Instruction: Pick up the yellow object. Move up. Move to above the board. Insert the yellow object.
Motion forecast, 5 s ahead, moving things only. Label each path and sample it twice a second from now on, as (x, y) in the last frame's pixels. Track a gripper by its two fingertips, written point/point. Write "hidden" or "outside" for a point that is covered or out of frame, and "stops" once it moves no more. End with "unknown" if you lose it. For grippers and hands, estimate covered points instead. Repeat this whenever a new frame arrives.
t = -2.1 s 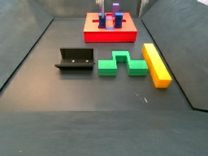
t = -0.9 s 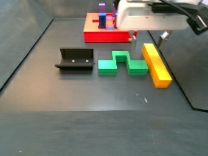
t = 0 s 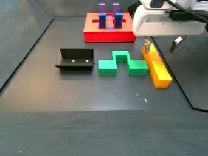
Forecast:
long yellow block: (156, 64) (156, 64) (156, 64) (156, 64) (156, 64) (156, 64) (157, 64) (157, 64) (160, 64) (162, 64) (162, 64)
gripper: (146, 52)/(170, 52) (142, 53)/(166, 53) (143, 57)/(166, 56) (146, 59)/(169, 58) (147, 60)/(170, 59) (148, 61)/(171, 60) (148, 62)/(171, 61) (148, 62)/(171, 61) (148, 63)/(171, 61) (154, 62)/(164, 62) (155, 61)/(165, 60)

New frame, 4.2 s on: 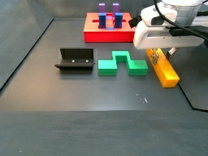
long yellow block: (162, 64) (162, 64) (162, 64) (162, 62) (170, 44) hidden hidden hidden hidden hidden hidden
gripper: (154, 62)/(164, 62) (154, 61)/(164, 61) (154, 61)/(164, 60) (155, 62)/(165, 61) (157, 48)/(168, 47) outside outside outside outside outside outside

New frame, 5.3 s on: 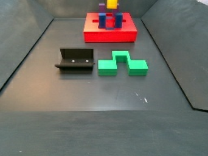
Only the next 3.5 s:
long yellow block: (112, 1) (112, 2) (111, 3) (108, 4) (109, 6) (110, 6) (109, 8) (109, 10)
gripper: outside outside outside outside/(110, 0) (104, 2)/(112, 2) (105, 3)/(113, 3) (104, 5)/(112, 5) (104, 10)/(112, 10)

